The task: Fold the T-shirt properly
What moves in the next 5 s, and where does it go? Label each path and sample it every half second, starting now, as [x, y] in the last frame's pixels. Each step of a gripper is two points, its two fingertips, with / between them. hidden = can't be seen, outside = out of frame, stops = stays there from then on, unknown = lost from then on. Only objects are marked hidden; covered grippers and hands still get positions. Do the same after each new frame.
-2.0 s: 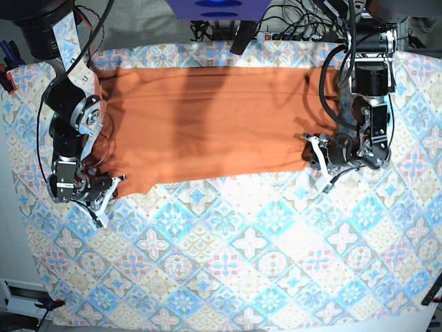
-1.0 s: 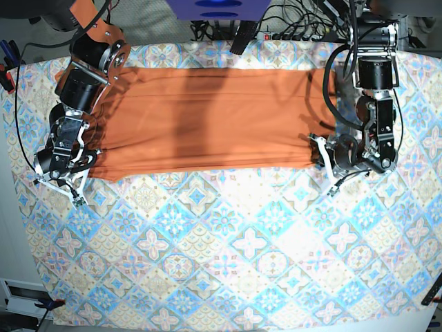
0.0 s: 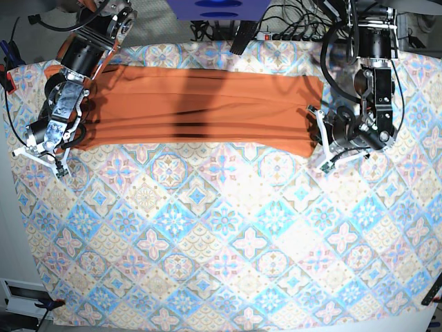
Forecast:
orange T-shirt: [186, 107] [182, 103] [178, 99] [175, 96] [172, 95] stops
robot's left gripper: [322, 131]/[320, 129] [319, 129]/[317, 126] [308, 121]/[305, 118] [311, 103]/[306, 98] [314, 102]/[305, 92] [314, 96]/[305, 86] [315, 95]/[306, 84] [303, 122]/[298, 117] [278, 118]/[274, 113] [291, 111]/[288, 107] [290, 109]/[286, 104]
robot's right gripper: [44, 130]/[42, 131] [42, 115]/[41, 115] [35, 101]/[34, 101] [35, 90]/[34, 91] [45, 92]/[33, 97] [31, 88]/[16, 93] [32, 88]/[17, 93] [25, 91]/[24, 91] stops

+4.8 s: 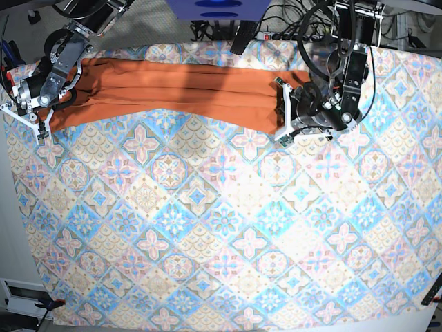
robot's left gripper: [289, 109]/[286, 104] [296, 105]/[293, 101] [323, 112]/[311, 100] [313, 118]/[301, 107] [314, 118]/[302, 107] [316, 119]/[304, 107] [316, 119]/[304, 107] [316, 119]/[304, 107] [316, 119]/[304, 107] [316, 119]/[304, 107] [313, 125]/[301, 113]
robot's right gripper: [25, 90]/[24, 90] [24, 90]/[24, 90] [21, 84]/[20, 84] [22, 88]/[21, 88] [42, 109]/[41, 109] [63, 104]/[62, 104] [50, 98]/[49, 98] [66, 116]/[65, 116] [75, 97]/[74, 97] [75, 82]/[74, 82] [41, 82]/[40, 82]

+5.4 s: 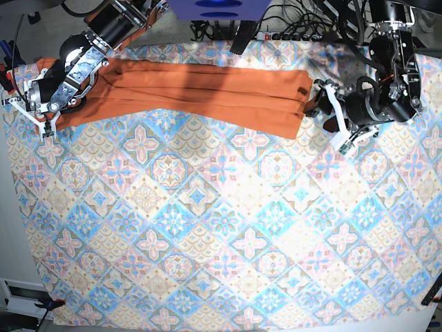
orange T-shirt: [171, 94] [171, 94] [171, 94] [171, 94] [169, 93] [164, 91] [160, 89] [158, 89] [151, 89] [139, 89] [126, 89]
robot's left gripper: [324, 119]/[308, 105] [330, 113]/[311, 95] [321, 99]/[304, 85] [302, 103]/[286, 90] [291, 102]/[275, 90] [281, 89]/[276, 85] [263, 85]/[259, 82] [276, 87]/[274, 84] [254, 90]/[253, 88] [207, 92]/[206, 89] [202, 97]/[201, 94]

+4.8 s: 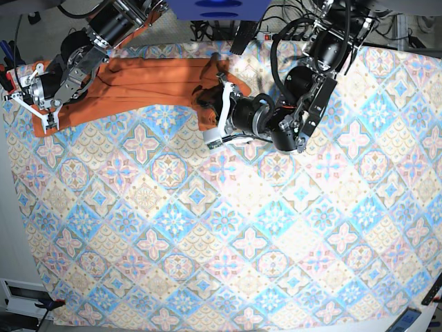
orange T-shirt: [131, 89] [119, 89] [117, 89] [115, 89] stops
robot's left gripper: [210, 97]/[208, 94] [173, 89]/[173, 86] [151, 79]/[151, 76] [148, 100]/[148, 96] [141, 103]/[142, 100] [118, 108]/[118, 85] [121, 116]/[121, 100] [144, 98]/[144, 96] [160, 108]/[160, 106] [177, 104]/[177, 103] [160, 91]/[160, 89]

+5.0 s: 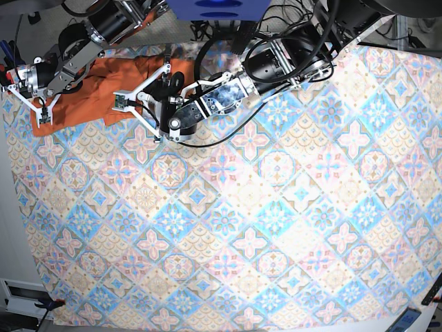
robot's left gripper: [160, 91]/[160, 89] [157, 76]/[157, 74] [116, 96]/[117, 86] [184, 116]/[181, 105] [209, 121]/[200, 88] [220, 94]/[213, 70] [216, 79]/[207, 59] [213, 93]/[203, 71] [194, 92]/[188, 70] [184, 81]/[181, 72] [189, 87]/[187, 82]

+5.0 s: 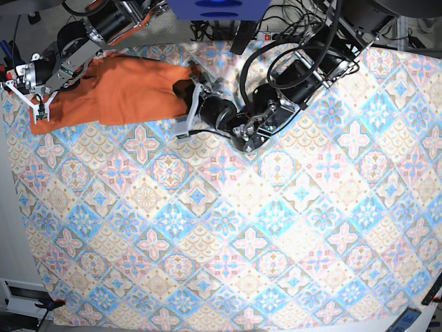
orange T-shirt: [112, 92] [140, 111] [180, 129] [195, 134] [197, 134] stops
robot's left gripper: [189, 87]/[187, 82] [223, 111]/[221, 107] [271, 120]/[269, 116] [285, 123]/[282, 120] [315, 148]/[300, 135] [347, 176]/[328, 164] [383, 166]/[363, 156] [390, 162]/[370, 151] [390, 162]/[370, 151] [390, 162]/[370, 151] [386, 159]/[366, 148]
robot's right gripper: [36, 71]/[27, 72] [34, 72]/[24, 73] [35, 85]/[25, 85] [48, 101]/[39, 103] [55, 119]/[45, 122] [68, 138]/[59, 142] [86, 145]/[60, 153] [112, 133]/[88, 132] [127, 144]/[106, 139] [125, 127]/[105, 123] [125, 117]/[105, 113]

